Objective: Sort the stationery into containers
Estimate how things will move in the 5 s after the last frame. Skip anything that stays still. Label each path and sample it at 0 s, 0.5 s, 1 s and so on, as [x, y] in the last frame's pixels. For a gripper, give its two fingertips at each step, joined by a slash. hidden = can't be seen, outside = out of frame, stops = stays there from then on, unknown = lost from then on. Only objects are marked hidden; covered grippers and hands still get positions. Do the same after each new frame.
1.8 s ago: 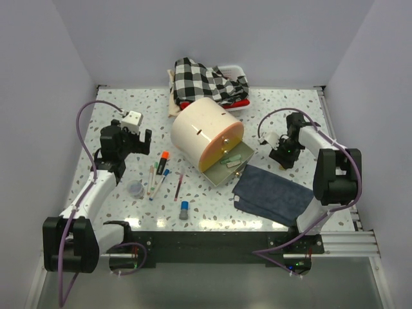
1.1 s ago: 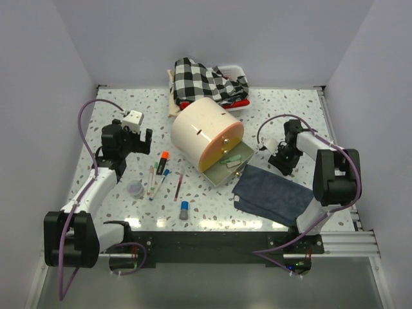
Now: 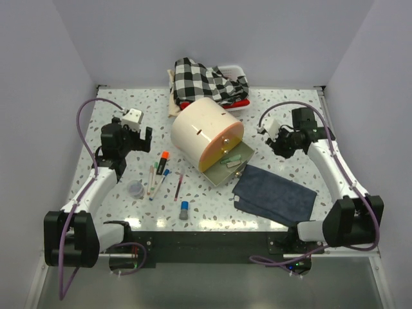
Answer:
robot's right gripper: [276, 153]/[277, 150] [252, 156]/[253, 153] [239, 160]/[239, 151] [244, 164]/[244, 164] [241, 169]/[241, 169] [232, 160]/[232, 160] [228, 156]/[228, 156] [232, 157]/[233, 156] [229, 157]/[237, 149] [224, 156]/[232, 148] [221, 154]/[229, 147]

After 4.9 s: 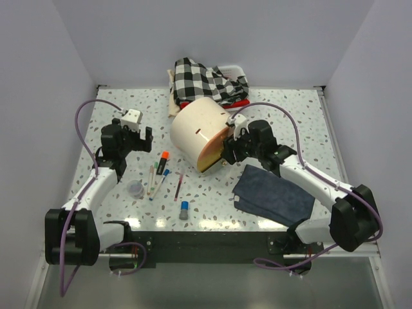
cream rounded drawer organizer: [206, 135] [207, 135] [207, 137] [210, 139] stops
robot's left gripper: [131, 131]/[152, 136] [131, 131]/[152, 137] [131, 132]/[152, 137] [131, 132]/[152, 138] [131, 138]/[152, 144] [124, 135]/[146, 142] [106, 151]/[125, 167] [122, 175]/[134, 191] [130, 179]/[143, 195] [129, 180]/[140, 194] [132, 183]/[140, 192]
robot's right gripper: [221, 155]/[229, 148] [222, 152]/[226, 150] [232, 162]/[235, 159] [240, 171]/[243, 168] [240, 176]/[247, 168] [252, 178]/[262, 165] [236, 171]/[243, 158] [218, 146]/[226, 131] [219, 143]/[227, 128] [220, 145]/[228, 129] [224, 145]/[233, 130]

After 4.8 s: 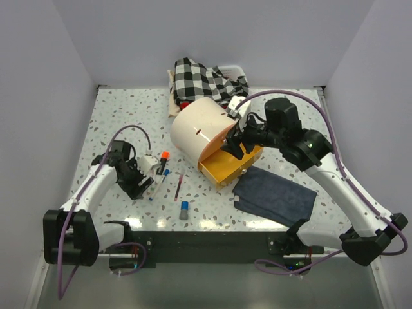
small clear round jar: hidden [142, 154] [180, 120] [224, 149] hidden hidden [223, 163] stops
robot's left gripper: [130, 184]/[140, 197] [133, 151]/[142, 162] [170, 109]/[175, 127] [221, 137]/[220, 154] [225, 148]/[221, 164] [223, 157]/[217, 172] [230, 138]/[224, 161] [172, 139]/[181, 156] [162, 186]/[174, 190] [164, 199]/[177, 199] [173, 200]/[185, 201]
robot's right gripper: [221, 146]/[229, 131] [232, 141]/[243, 127] [253, 130]/[268, 121] [270, 134]/[285, 127] [273, 139]/[289, 134] [271, 145]/[287, 140] [270, 146]/[286, 140] [270, 146]/[285, 141] [276, 149]/[291, 144] [277, 152]/[293, 148] [277, 156]/[292, 152]

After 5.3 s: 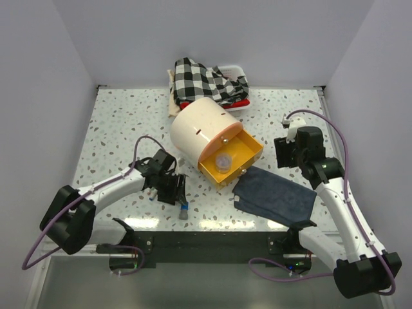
blue and grey glue stick: [184, 211] [182, 210] [179, 209] [182, 182] [195, 148] [233, 129] [243, 146] [243, 154] [243, 156] stops
robot's left gripper: [175, 203]/[186, 203] [176, 207]/[186, 207] [177, 208]/[184, 208] [178, 184]/[184, 184] [193, 144]/[198, 147] [234, 123]/[238, 128] [246, 138]/[250, 145] [238, 116]/[249, 131] [158, 122]/[172, 132] [151, 148]/[164, 156] [154, 154]/[166, 160]
robot's right gripper: [278, 157]/[293, 153] [277, 161]/[292, 158] [278, 161]/[292, 158] [278, 158]/[292, 154] [277, 150]/[291, 146] [279, 148]/[294, 144] [280, 152]/[295, 148] [278, 152]/[293, 148] [275, 149]/[290, 144] stops

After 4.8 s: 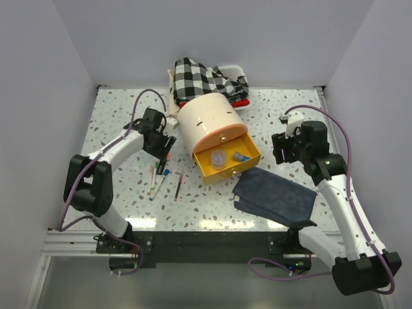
cream rounded drawer organizer: [217, 138] [216, 136] [216, 136] [216, 136] [216, 136] [216, 136] [215, 134] [213, 130] stops
small clear round jar: [218, 159] [216, 158] [216, 158] [216, 158] [216, 158] [216, 158] [214, 153] [212, 149] hidden hidden hidden
black highlighter with orange cap: [163, 164] [164, 164] [164, 161] [163, 157] [161, 155] [159, 160] [157, 165] [155, 167] stops
white marker with green cap: [154, 175] [154, 175] [148, 174] stops
white marker with peach cap: [150, 180] [150, 180] [144, 181] stops
robot's left gripper: [153, 152]/[165, 158] [155, 161]/[166, 167] [161, 160]/[166, 162] [161, 157]/[166, 159] [159, 153]/[165, 155] [156, 158]/[161, 160] [155, 163]/[160, 165] [153, 166]/[158, 168] stops
robot's right gripper: [274, 152]/[289, 146] [274, 152]/[289, 147] [274, 152]/[290, 147] [274, 152]/[290, 147] [263, 162]/[263, 162] [246, 168]/[246, 168] [236, 160]/[236, 160] [227, 154]/[227, 154] [222, 148]/[222, 148] [221, 146]/[221, 146] [221, 141]/[221, 141]

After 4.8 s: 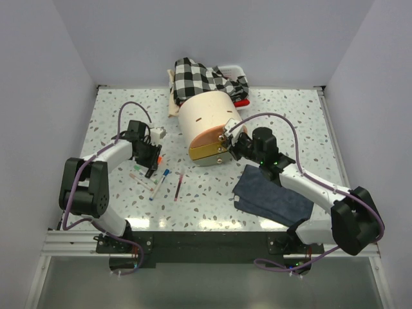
robot's right gripper: [222, 143]/[222, 143] [221, 146]/[223, 144] [222, 151]/[232, 141] [220, 139]/[231, 133] [217, 138]/[228, 134] [214, 130]/[224, 129] [218, 133]/[228, 132] [211, 134]/[220, 136] [213, 134]/[220, 138] [212, 136]/[218, 139] [210, 135]/[216, 138]

